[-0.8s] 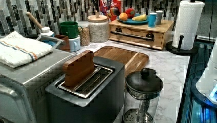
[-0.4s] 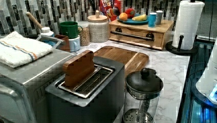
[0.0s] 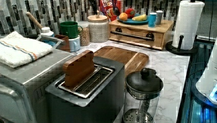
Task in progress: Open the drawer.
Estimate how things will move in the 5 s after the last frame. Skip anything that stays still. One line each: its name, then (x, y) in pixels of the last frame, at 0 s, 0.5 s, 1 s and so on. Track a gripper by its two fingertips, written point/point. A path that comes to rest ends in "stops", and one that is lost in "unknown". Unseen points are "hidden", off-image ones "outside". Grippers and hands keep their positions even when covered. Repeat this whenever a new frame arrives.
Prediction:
black robot gripper: outside outside outside (122, 28)/(129, 21) (120, 26)/(127, 20) (119, 26)/(125, 20) (124, 33)/(130, 26) (125, 38)/(131, 31) (125, 40)/(131, 34) (126, 43)/(132, 36) (125, 43)/(133, 36)

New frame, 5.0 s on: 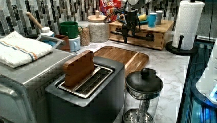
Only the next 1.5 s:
wooden drawer with black handle: (138, 34) (137, 34) (135, 37) (130, 41)
black robot gripper: (125, 43)/(133, 36) (124, 44)/(133, 36) (119, 48)/(128, 40) (112, 54)/(122, 46)

